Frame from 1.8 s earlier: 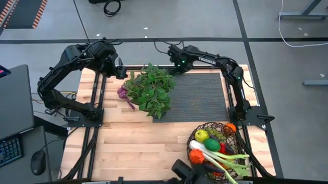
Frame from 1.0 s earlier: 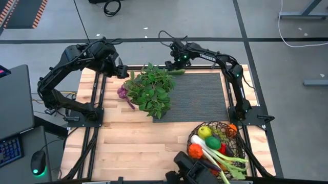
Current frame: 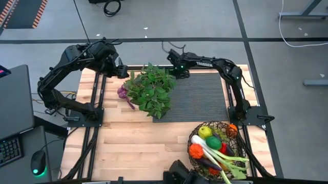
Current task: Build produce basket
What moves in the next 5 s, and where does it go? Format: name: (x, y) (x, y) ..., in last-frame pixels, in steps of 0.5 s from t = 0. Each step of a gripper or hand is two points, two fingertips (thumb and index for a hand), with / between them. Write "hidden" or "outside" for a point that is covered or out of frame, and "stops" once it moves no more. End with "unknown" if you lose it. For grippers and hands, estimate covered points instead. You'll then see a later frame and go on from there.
green cucumber: hidden hidden (171, 73) (170, 73) (168, 73) (172, 77) (182, 85) (178, 98) (178, 113) (188, 122) (203, 127)
leafy potted plant: (151, 92) (151, 92) (151, 92) (151, 92) (151, 92) (151, 92) (151, 92) (149, 94) (145, 97) (145, 98) (150, 94)
robot's left gripper: (121, 75)/(129, 76) (120, 79)/(129, 81) (120, 80)/(128, 81) (120, 79)/(128, 81) (120, 78)/(129, 80) (124, 75)/(132, 76) (124, 67)/(133, 68) (137, 61)/(144, 63) (135, 57)/(142, 60) (135, 58)/(142, 62) (135, 61)/(141, 65)
robot's right gripper: (167, 78)/(176, 79) (168, 69)/(175, 74) (172, 68)/(178, 74) (169, 69)/(173, 73) (159, 64)/(163, 66) (171, 69)/(175, 66) (179, 83)/(183, 80) (176, 93)/(180, 91) (176, 112)/(182, 110) (182, 104)/(189, 104) (201, 111)/(208, 111)

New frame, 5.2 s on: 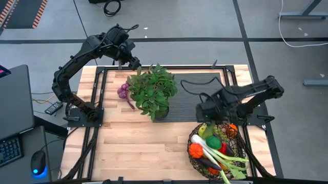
green cucumber: (209, 129) (219, 149) (224, 157) (229, 153) stops
robot's left gripper: (135, 61)/(141, 66) (134, 62)/(141, 67) (135, 73)/(140, 79) (137, 75)/(142, 81) (138, 74)/(143, 81) (121, 75)/(128, 79) (118, 79)/(123, 83) (126, 79)/(131, 85) (129, 87)/(131, 94) (128, 86)/(131, 93) (128, 83)/(132, 90)
robot's right gripper: (208, 124)/(216, 124) (218, 144)/(225, 143) (223, 154)/(233, 153) (218, 145)/(232, 140) (206, 131)/(219, 126) (206, 121)/(216, 114) (217, 120)/(224, 112) (220, 129)/(229, 123) (225, 130)/(238, 126) (236, 136)/(247, 129) (219, 135)/(227, 129)

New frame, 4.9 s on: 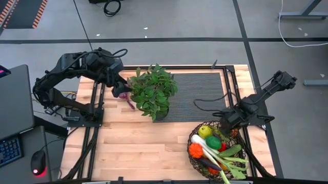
green cucumber: (230, 151) (220, 144) (214, 137) (214, 136) (214, 136) (214, 136) (211, 136) (207, 136) (202, 135) (203, 134) (204, 133)
wire basket of produce: (217, 150) (208, 139) (204, 130) (204, 129) (204, 129) (204, 129) (202, 129) (198, 128) (194, 127) (196, 125) (199, 123)
robot's right gripper: (228, 135)/(238, 129) (211, 126)/(219, 119) (211, 117)/(220, 111) (223, 118)/(233, 113) (236, 133)/(241, 123) (238, 140)/(238, 127) (229, 141)/(231, 129) (225, 138)/(227, 126) (228, 138)/(232, 127) (226, 136)/(230, 123) (228, 139)/(232, 127)

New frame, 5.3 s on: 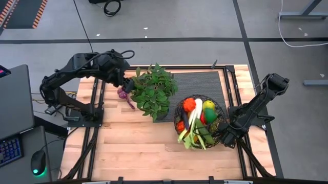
orange fruit: hidden (236, 145) (224, 135) (215, 128) (214, 128) (213, 134) stops
hand on the left: outside outside outside outside outside outside outside outside (48, 1)/(45, 4) (63, 7)/(63, 12) (91, 12)/(89, 17)
robot's left gripper: (130, 83)/(137, 88) (131, 85)/(137, 90) (130, 85)/(136, 90) (116, 74)/(124, 80) (110, 63)/(119, 68) (118, 67)/(125, 71) (120, 79)/(125, 84) (128, 75)/(134, 81) (132, 81)/(136, 86) (133, 84)/(137, 90) (129, 85)/(131, 88)
robot's right gripper: (231, 140)/(234, 129) (233, 148)/(235, 137) (226, 150)/(229, 138) (211, 134)/(220, 126) (211, 133)/(222, 126) (210, 133)/(222, 126) (209, 132)/(221, 125) stops

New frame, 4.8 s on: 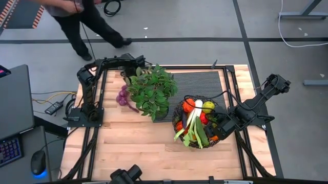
purple onion string: (125, 97) (127, 80) (128, 62) (127, 48) (123, 35) (121, 33) (153, 62) (186, 90) (188, 91) (190, 91) (191, 91)
hand on the left: (82, 7)/(80, 12) (105, 20)/(103, 25) (128, 34)/(125, 38) (152, 36)/(150, 40) (173, 38)/(170, 42) (176, 47)/(173, 51) (180, 47)/(177, 51) (194, 44)/(192, 48) (195, 44)/(192, 48) (196, 44)/(193, 48) (193, 41)/(190, 44)
hand on the right: (95, 2)/(98, 4) outside outside outside (216, 21)/(218, 24) (218, 34)/(220, 36) (228, 52)/(231, 54) (241, 64)/(245, 67) (241, 64)/(245, 67) (241, 64)/(245, 66) (234, 60)/(238, 63)
robot's left gripper: (130, 87)/(134, 91) (125, 78)/(129, 81) (122, 63)/(126, 65) (121, 43)/(125, 46) (115, 31)/(120, 34) (122, 24)/(124, 28) (156, 56)/(156, 62) (182, 82)/(183, 88) (188, 92)/(191, 99) (185, 82)/(188, 90) (170, 67)/(171, 75)
robot's right gripper: (207, 132)/(219, 126) (207, 130)/(219, 124) (197, 120)/(208, 115) (197, 107)/(207, 104) (200, 104)/(210, 102) (210, 121)/(221, 118) (217, 131)/(229, 129) (225, 146)/(238, 145) (229, 157)/(241, 153) (230, 159)/(243, 155) (214, 142)/(225, 140)

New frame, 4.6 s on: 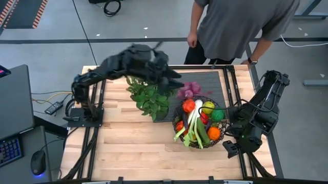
purple onion string: (191, 91) (191, 91) (192, 91) (192, 91) (192, 91) (192, 92) (193, 93) (195, 91) (203, 91) (201, 93) (201, 108)
hand on the left: (196, 44)/(193, 48) (193, 40)/(190, 43) (186, 36)/(182, 41) (180, 8)/(181, 13) (177, 14)/(170, 27) (178, 27)/(173, 38) (179, 44)/(177, 50) (186, 28)/(181, 39) outside (200, 14)/(197, 19) (179, 21)/(175, 25)
hand on the right: (241, 64)/(245, 66) (233, 59)/(236, 63) (223, 58)/(226, 62) (215, 58)/(218, 62) (220, 56)/(223, 59) (219, 56)/(222, 59) (215, 59)/(218, 62) (230, 52)/(232, 55) (234, 55)/(236, 58) (232, 56)/(235, 59) (223, 54)/(225, 58)
robot's left gripper: (182, 77)/(185, 85) (166, 63)/(166, 72) (149, 56)/(148, 65) (135, 53)/(137, 60) (132, 52)/(135, 59) (131, 52)/(134, 59) (130, 58)/(134, 64) (129, 58)/(133, 65) (129, 59)/(133, 66) stops
robot's right gripper: (230, 158)/(242, 154) (211, 137)/(223, 135) (199, 111)/(209, 106) (195, 97)/(203, 90) (190, 95)/(198, 88) (190, 99)/(195, 92) (189, 99)/(195, 91) (189, 95)/(195, 87) (197, 93)/(200, 89) (198, 89)/(202, 85) (197, 105)/(201, 101)

